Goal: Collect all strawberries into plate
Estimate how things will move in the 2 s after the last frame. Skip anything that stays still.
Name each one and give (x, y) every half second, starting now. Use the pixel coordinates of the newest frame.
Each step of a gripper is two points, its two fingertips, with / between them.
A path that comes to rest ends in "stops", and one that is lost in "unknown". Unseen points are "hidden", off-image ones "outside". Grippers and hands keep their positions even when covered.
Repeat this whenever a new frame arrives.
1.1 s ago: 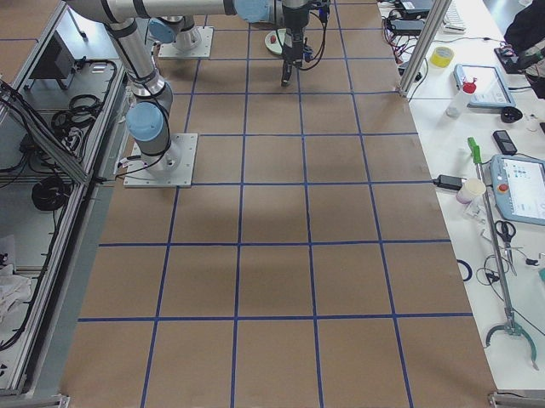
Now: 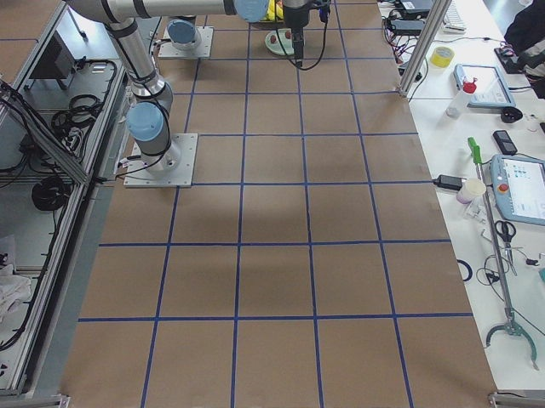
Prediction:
robot's left gripper: (294, 32)/(294, 35) (290, 32)/(291, 37) (293, 20)/(296, 29) outside outside

